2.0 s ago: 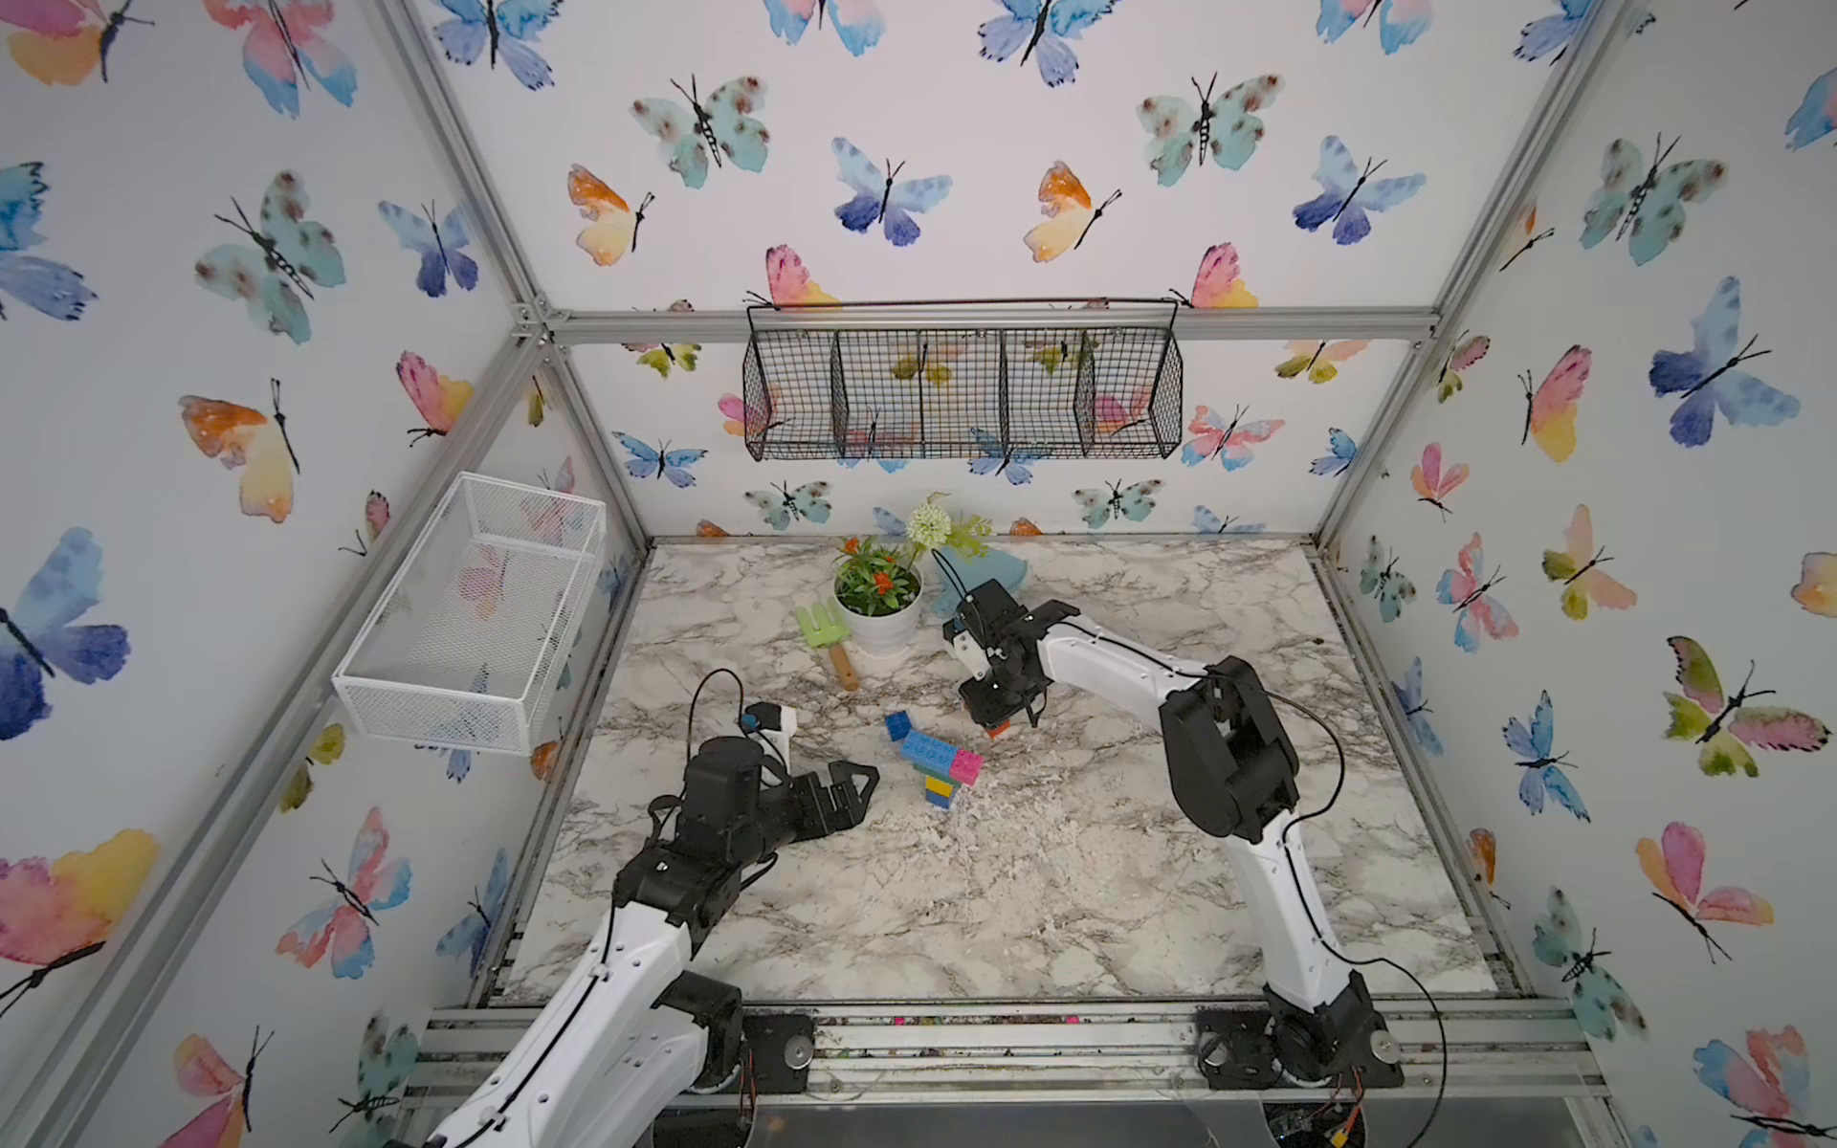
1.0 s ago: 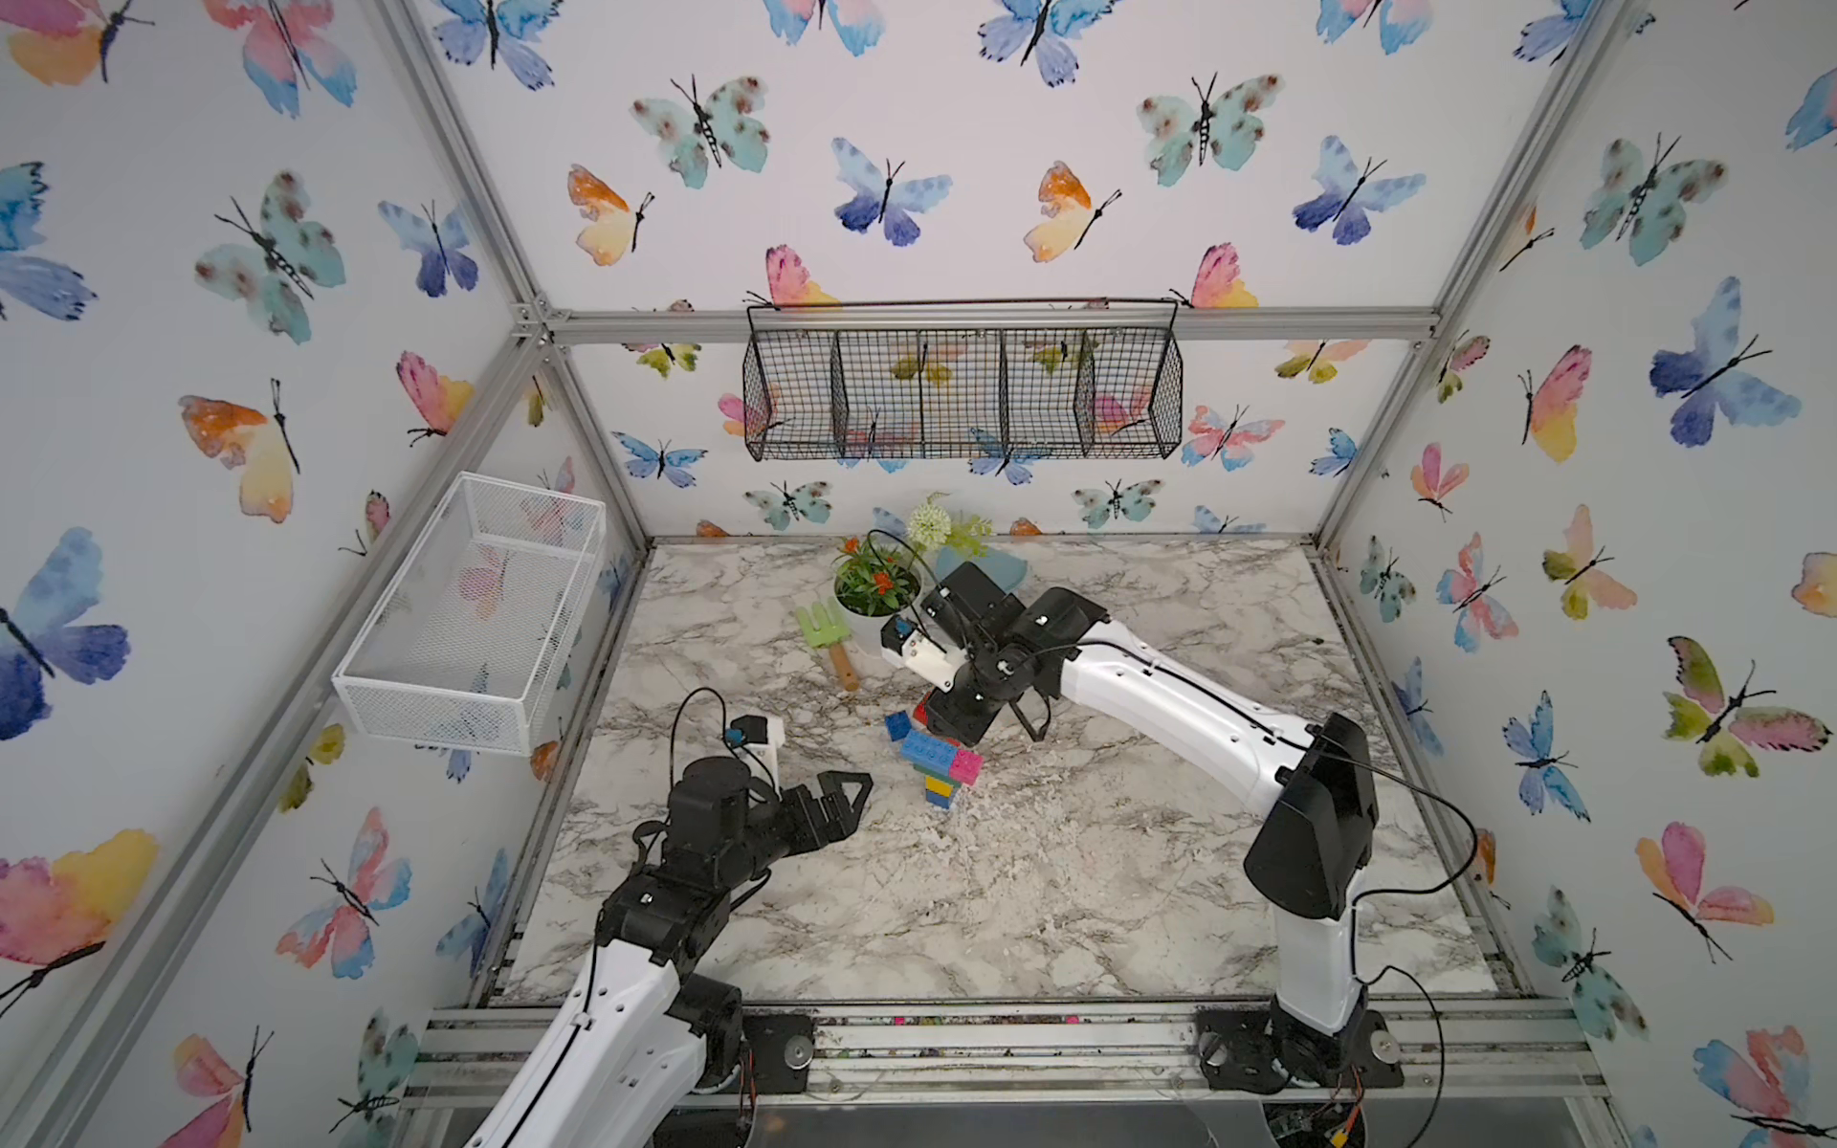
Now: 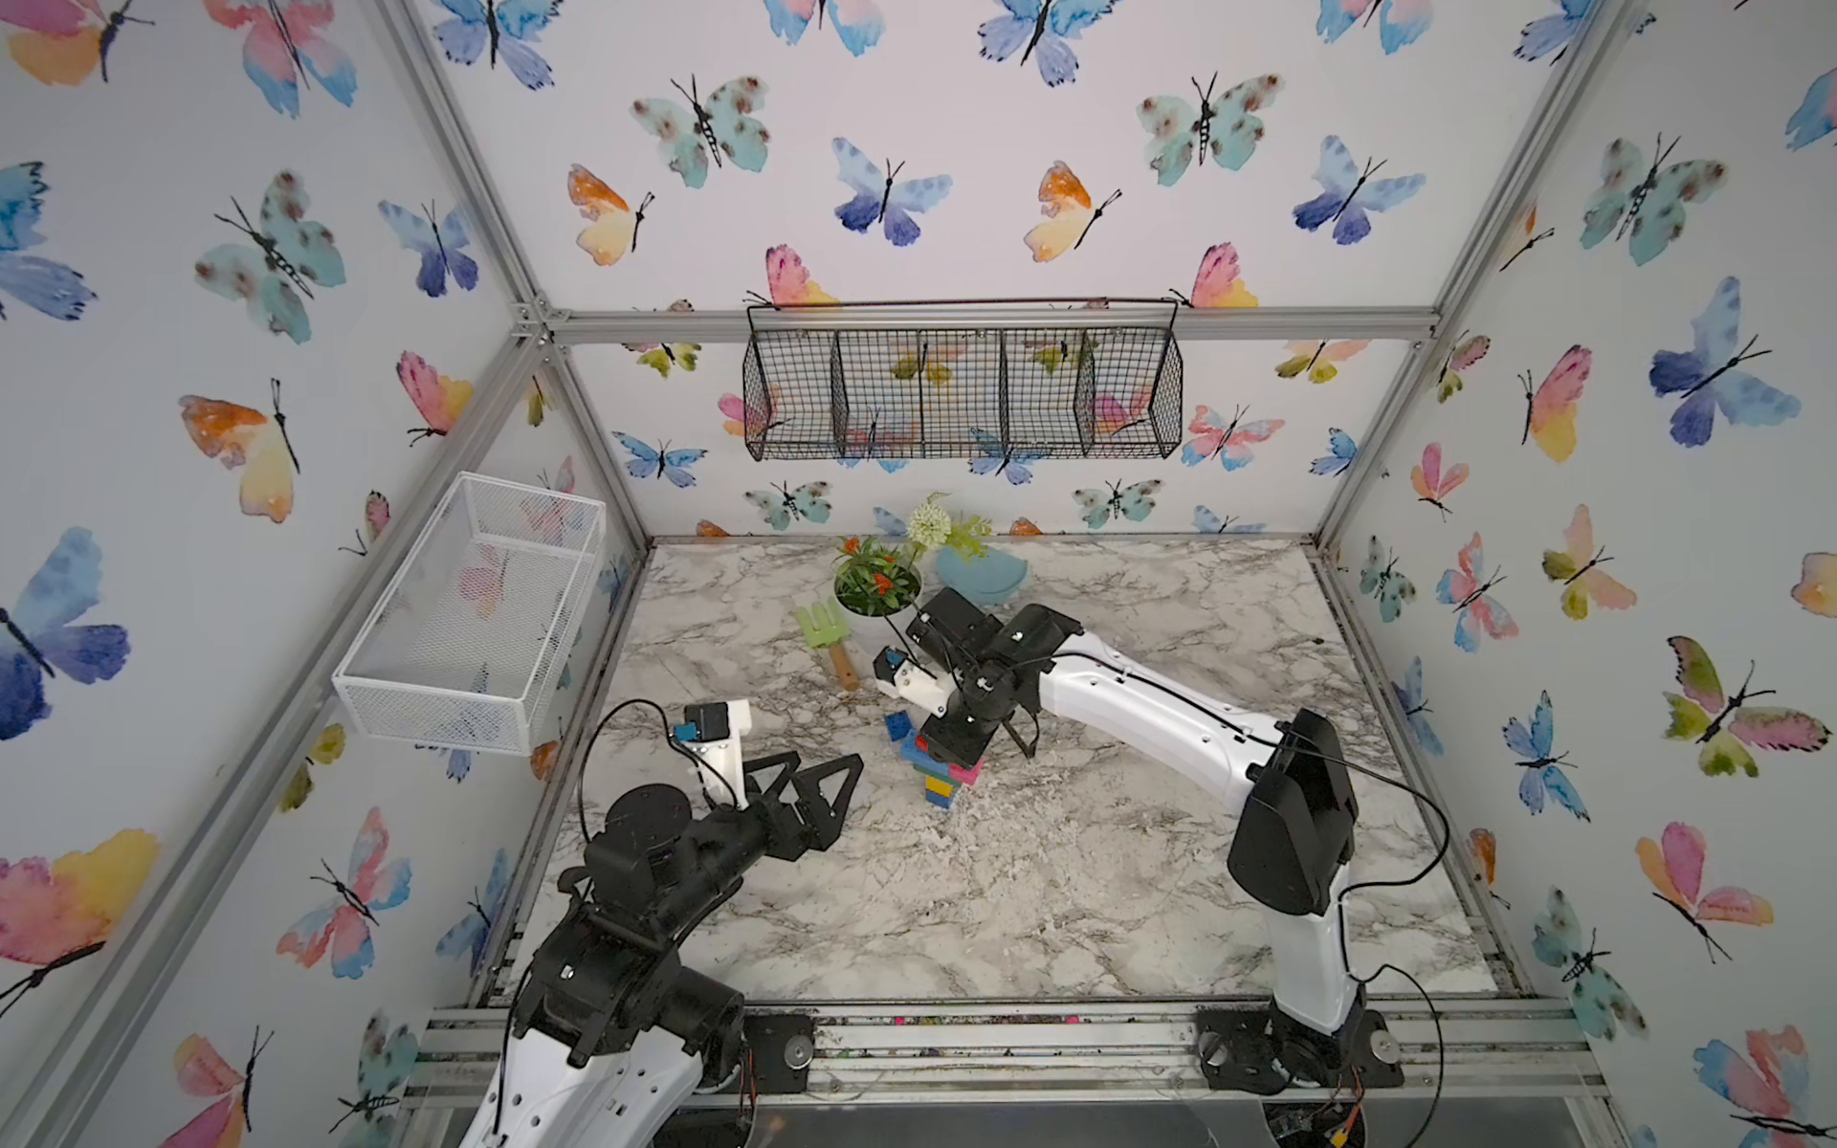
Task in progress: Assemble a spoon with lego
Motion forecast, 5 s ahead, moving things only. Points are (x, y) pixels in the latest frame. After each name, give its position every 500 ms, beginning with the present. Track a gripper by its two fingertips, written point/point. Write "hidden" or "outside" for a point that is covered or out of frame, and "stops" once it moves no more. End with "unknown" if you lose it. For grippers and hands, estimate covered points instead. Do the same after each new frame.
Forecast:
multicolored lego assembly: (939, 763) (939, 763) (938, 763) (937, 763) (936, 763) (936, 763) (936, 763) (936, 765) (939, 763) (964, 744) (984, 729)
robot's left gripper: (798, 756)/(859, 759) (780, 767)/(846, 769) (775, 772)/(844, 775) (775, 771)/(844, 775) (774, 771)/(844, 776) (774, 771)/(844, 776) (774, 771)/(843, 776) (775, 772)/(843, 774) (786, 773)/(852, 771) (806, 780)/(870, 773) (824, 785)/(888, 771)
robot's right gripper: (929, 755)/(941, 736) (929, 758)/(941, 739) (928, 757)/(939, 738) (926, 759)/(938, 739) (925, 763)/(937, 745) (922, 765)/(935, 748) (920, 759)/(933, 742) (924, 775)/(941, 753) (933, 784)/(948, 767) (968, 752)/(984, 737) (976, 745)/(993, 731)

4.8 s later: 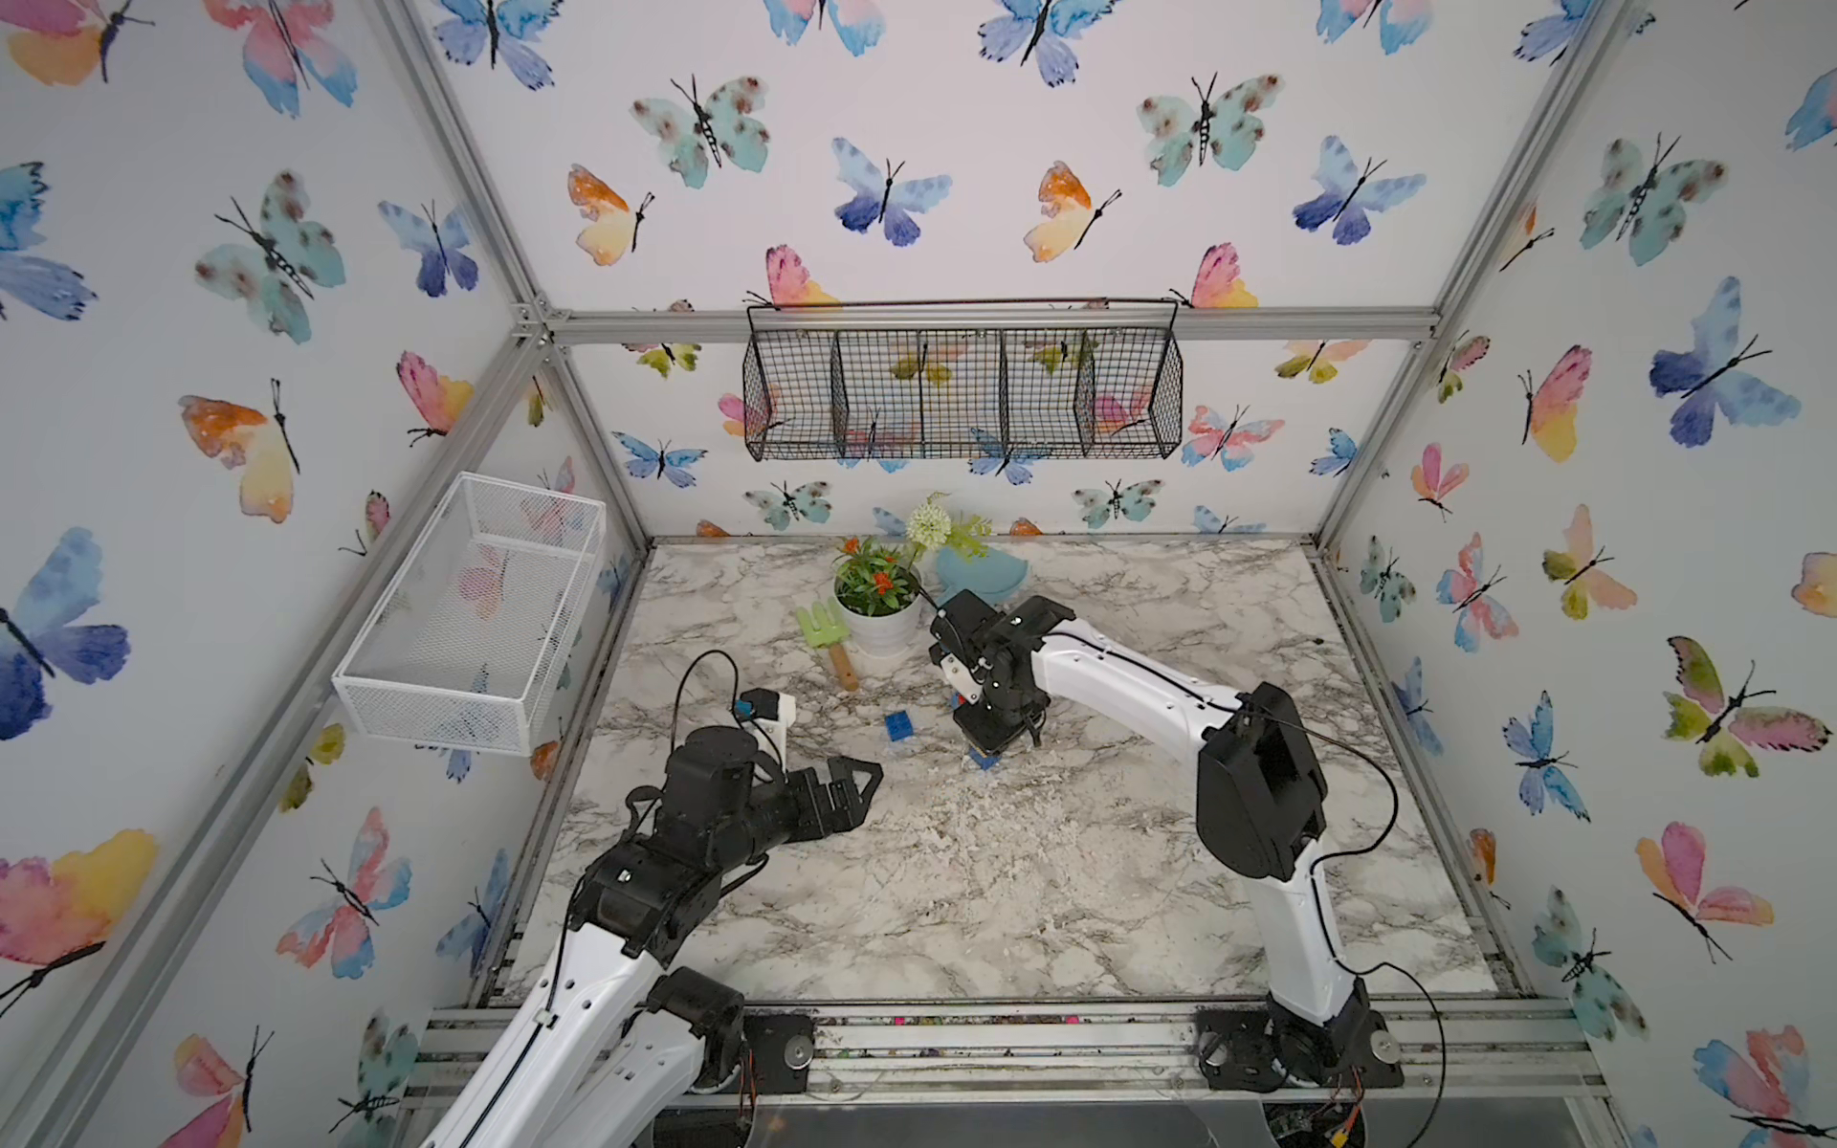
robot's left gripper: (816, 782)/(880, 771) (830, 789)/(895, 773) (841, 781)/(906, 762) (847, 761)/(911, 738) (858, 754)/(921, 733) (872, 738)/(925, 724) (876, 733)/(919, 724) (880, 733)/(917, 726) (890, 727)/(913, 723) (880, 724)/(902, 722) (862, 710)/(885, 712)
robot's right gripper: (978, 744)/(995, 730) (973, 748)/(993, 731) (961, 751)/(997, 721) (957, 715)/(1006, 675) (970, 684)/(1024, 641) (996, 711)/(1049, 667) (1009, 715)/(1061, 672) (1009, 717)/(1061, 673) (1010, 722)/(1062, 678) (1016, 710)/(1069, 669) (1025, 699)/(1080, 663)

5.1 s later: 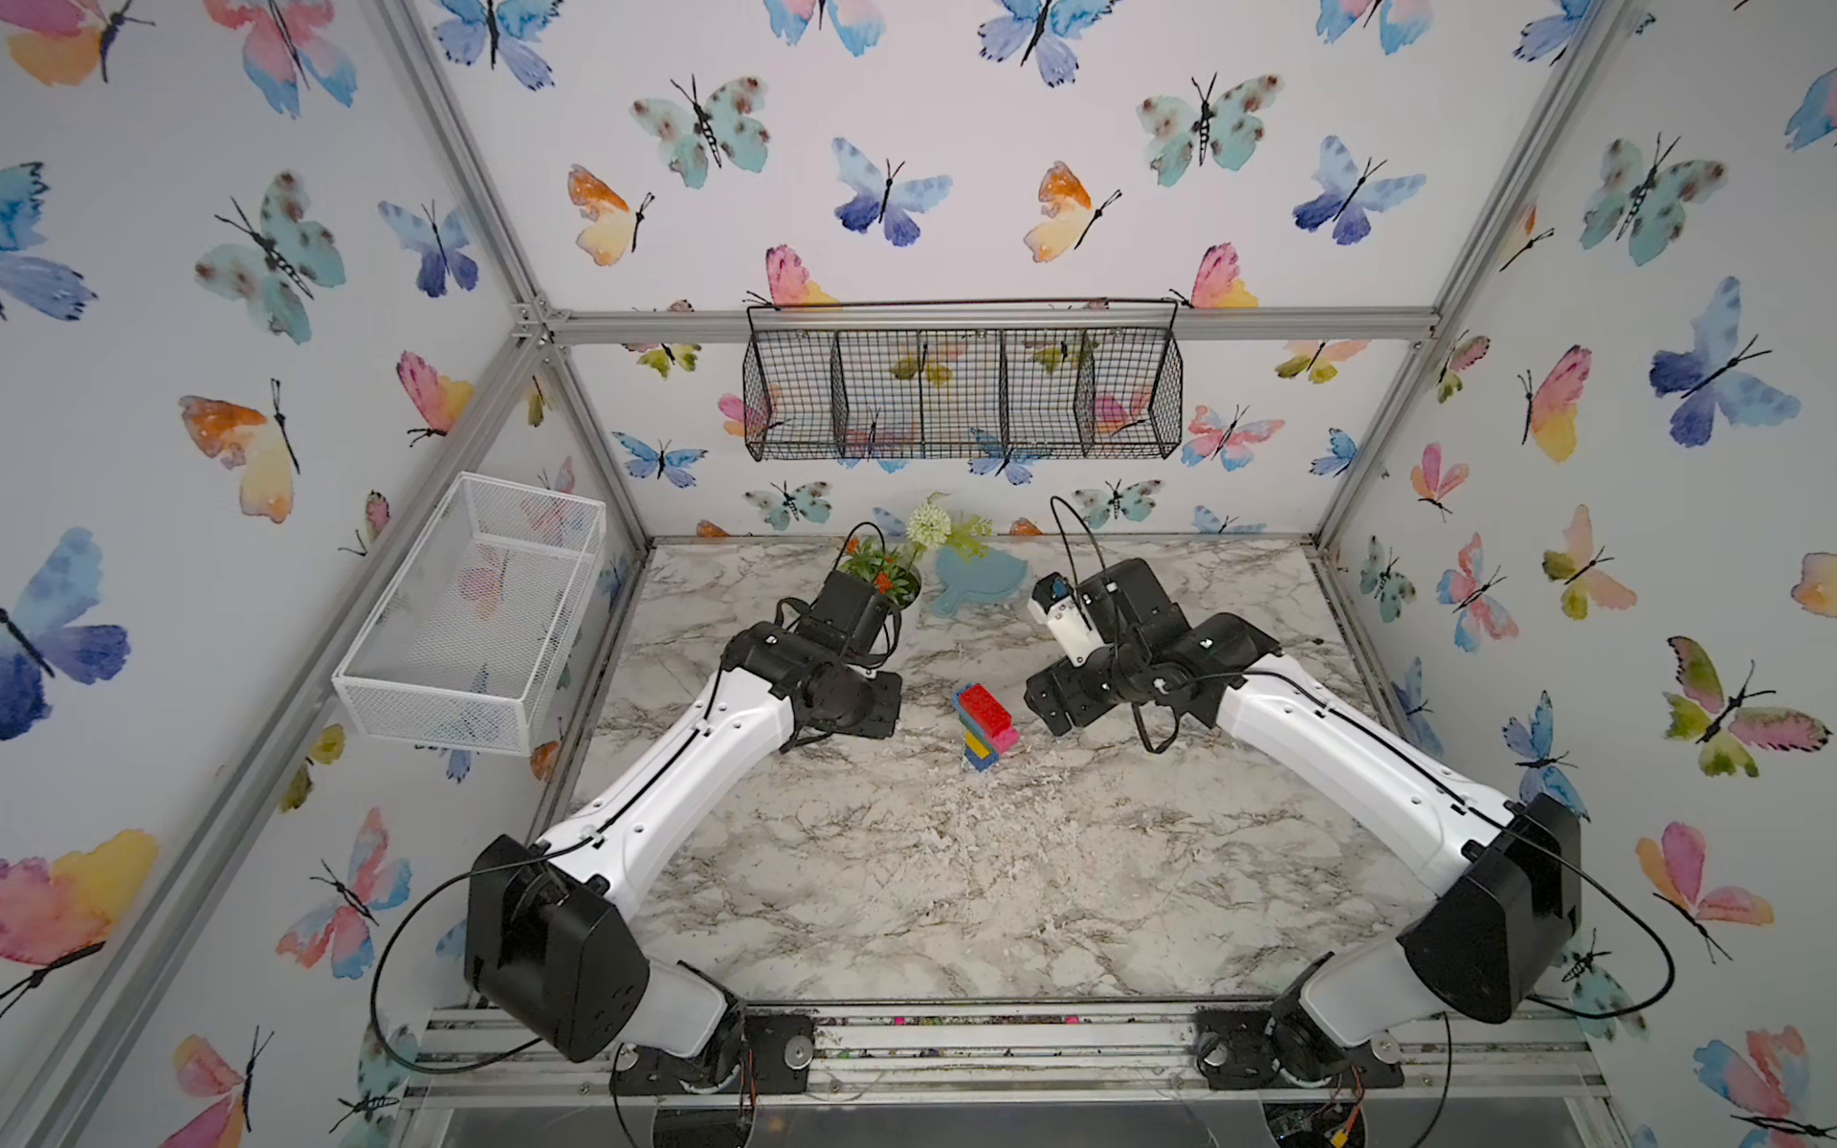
robot's left gripper: (865, 712)/(889, 715) (926, 705)/(948, 713) (951, 704)/(970, 712) (906, 763)/(924, 770) (893, 829)/(911, 834) (882, 837)/(922, 848) (880, 850)/(939, 869) (863, 865)/(921, 884) (865, 859)/(904, 870) (873, 860)/(897, 867) (917, 762)/(941, 769)
robot's right gripper: (1028, 696)/(1084, 661) (1048, 693)/(1106, 667) (1051, 710)/(1107, 685) (1047, 713)/(1101, 688) (1045, 719)/(1097, 694) (1046, 728)/(1098, 704) (1047, 732)/(1099, 708) stops

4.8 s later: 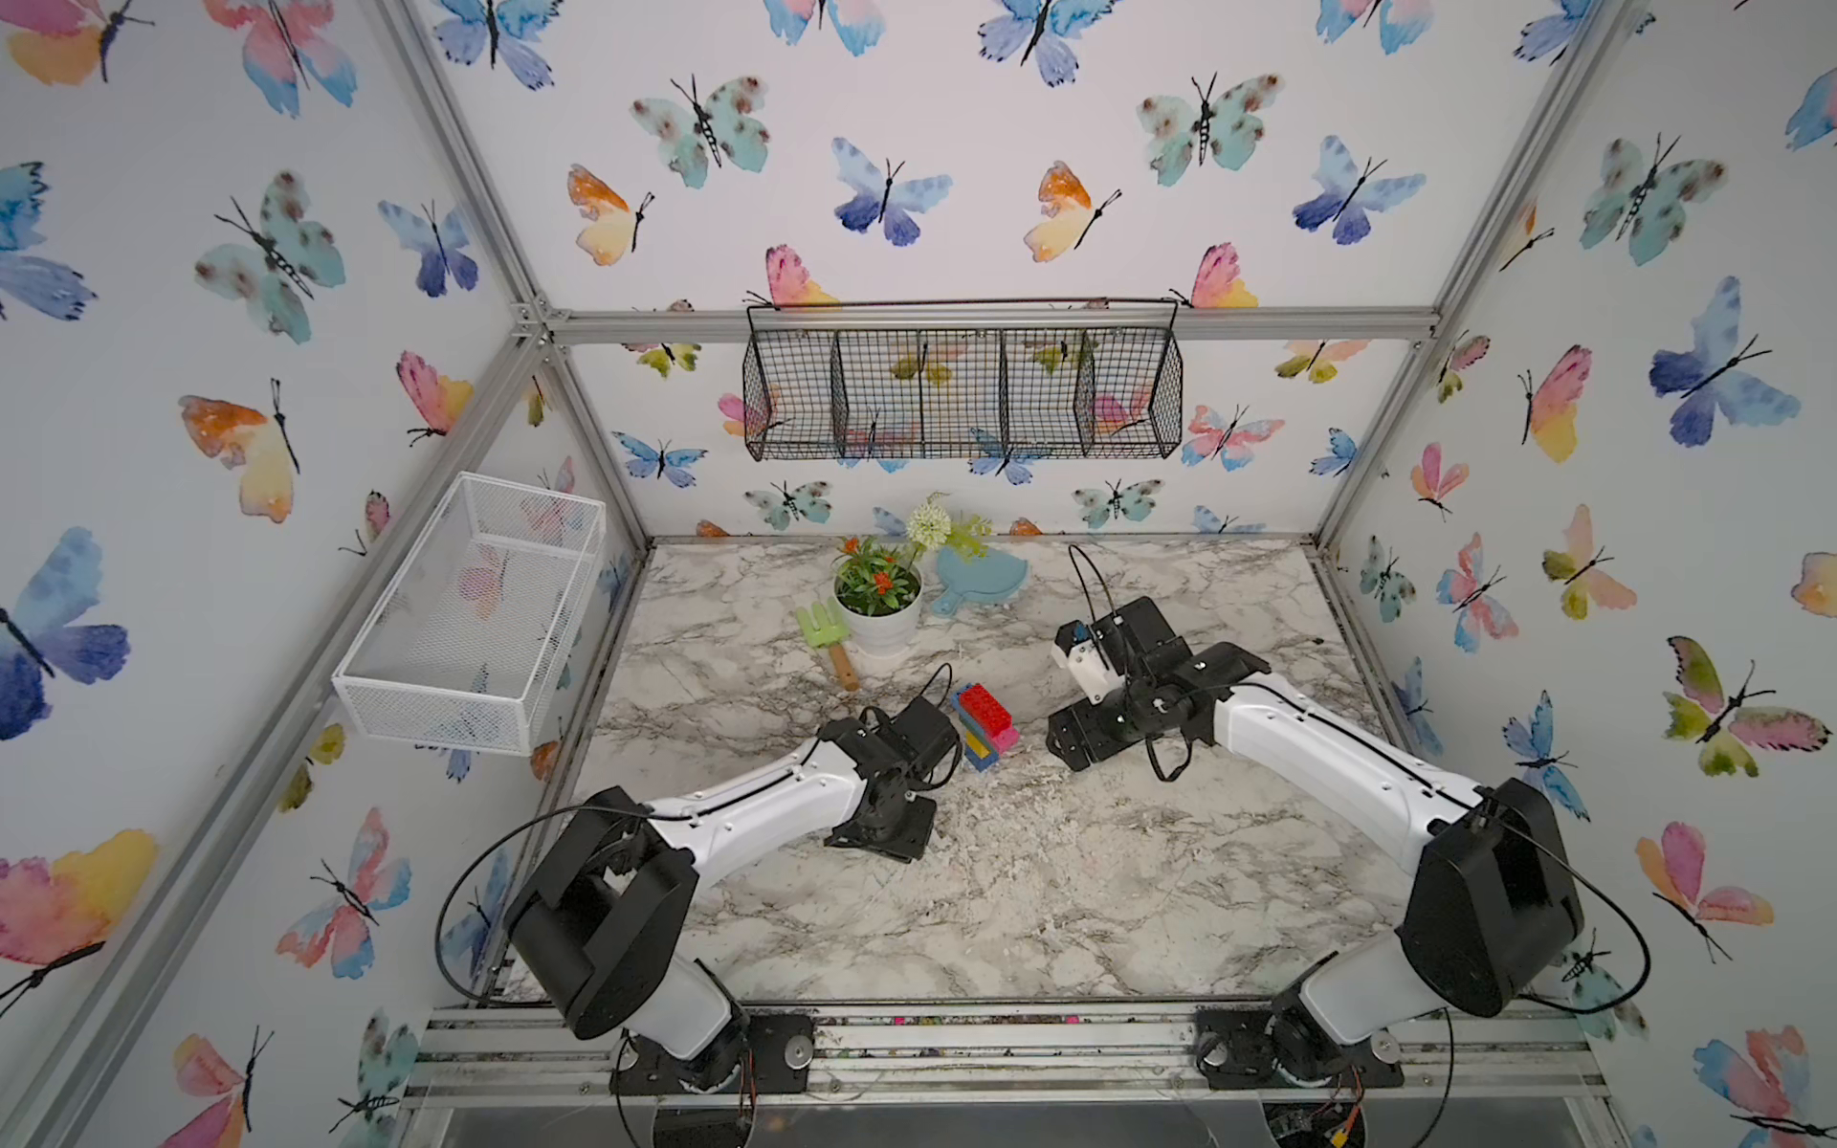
robot's left gripper: (884, 840)/(907, 847) (952, 697)/(976, 704) (972, 705)/(995, 714) (978, 693)/(999, 704) (973, 686)/(993, 698) (971, 683)/(992, 696) (973, 682)/(993, 695) stops

